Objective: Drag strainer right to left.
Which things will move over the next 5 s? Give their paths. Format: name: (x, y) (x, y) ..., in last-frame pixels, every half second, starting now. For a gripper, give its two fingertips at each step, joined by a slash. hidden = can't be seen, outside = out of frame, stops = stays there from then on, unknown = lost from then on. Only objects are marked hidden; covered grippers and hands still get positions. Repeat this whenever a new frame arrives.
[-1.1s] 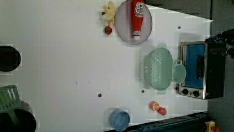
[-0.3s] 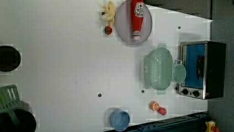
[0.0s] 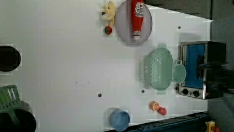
green oval strainer: (159, 69) (159, 69) (159, 69) (158, 70) (154, 69) (146, 70) (137, 70) (130, 68) (124, 71) (112, 70) (98, 73)
black robot gripper: (197, 67)/(202, 86) (163, 68)/(169, 84) (151, 62)/(153, 77) (151, 63)/(152, 78) (147, 63)/(147, 79) (136, 64)/(136, 80) (126, 64)/(126, 81) (119, 62)/(120, 80) (112, 62)/(114, 80) (99, 61)/(101, 81) (84, 64)/(86, 84)

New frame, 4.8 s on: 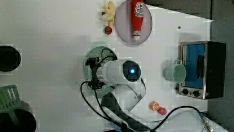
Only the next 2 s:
green oval strainer: (101, 71) (93, 74) stops
black robot gripper: (87, 63)/(89, 83) (79, 65)/(81, 85) (83, 67)/(86, 87) (117, 67)/(125, 86) (174, 42)/(180, 65)

